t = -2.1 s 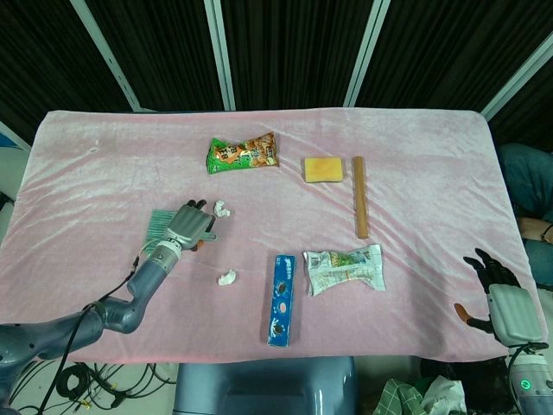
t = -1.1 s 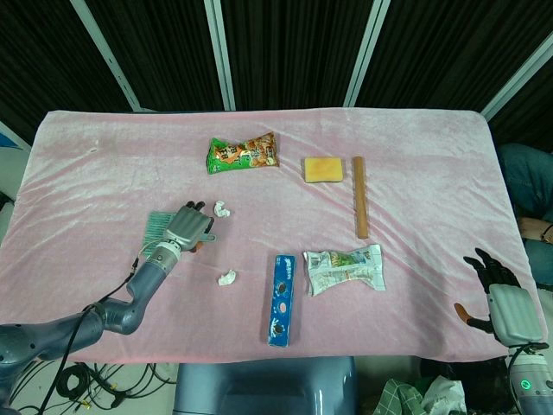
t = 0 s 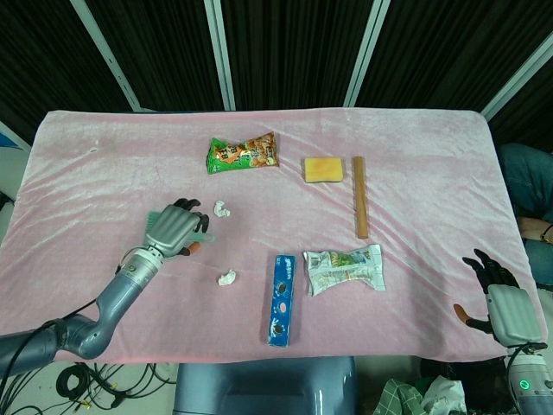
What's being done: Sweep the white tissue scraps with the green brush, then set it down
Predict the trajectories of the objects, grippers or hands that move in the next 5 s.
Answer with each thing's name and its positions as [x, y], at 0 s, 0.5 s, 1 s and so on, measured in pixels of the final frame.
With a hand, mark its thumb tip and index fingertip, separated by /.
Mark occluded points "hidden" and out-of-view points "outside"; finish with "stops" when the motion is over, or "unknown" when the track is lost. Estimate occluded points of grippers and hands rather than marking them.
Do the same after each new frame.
green hand brush: [174, 234] [189, 261] [210, 276] [217, 271] [230, 274] [248, 264] [267, 244] [239, 219] [209, 206] [225, 206] [255, 204]
white tissue scrap: [227, 278] [227, 278] [227, 278] hidden hidden hidden hidden [269, 265] stops
left robot hand: [200, 244]/[204, 232] [217, 263]/[219, 249] [236, 275]/[237, 261] [240, 269]/[239, 256] [251, 273]/[251, 260] [267, 264]/[265, 251] [276, 244]/[274, 231] [254, 220]/[251, 207] [230, 206]/[229, 193] [245, 203]/[245, 190] [270, 198]/[268, 185]

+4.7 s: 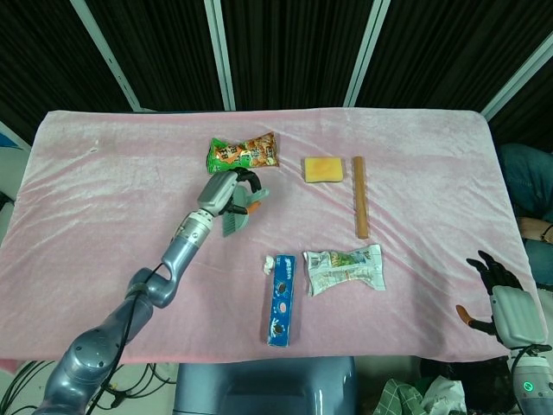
green hand brush: [240, 207] [268, 201] [275, 200] [252, 210] [275, 210] [285, 205] [256, 204] [211, 213] [188, 228] stops
white tissue scrap: hidden hidden [264, 216] [264, 216] hidden [290, 215] stops
left robot hand: [260, 203]/[259, 190] [278, 193]/[275, 180] [283, 192]/[280, 179] [269, 205]/[269, 193] [290, 203]/[288, 191] [298, 195]/[294, 183] [276, 201]/[276, 189] [239, 220]/[243, 209] [214, 238]/[221, 224] [213, 239]/[228, 212] [186, 240]/[202, 198]

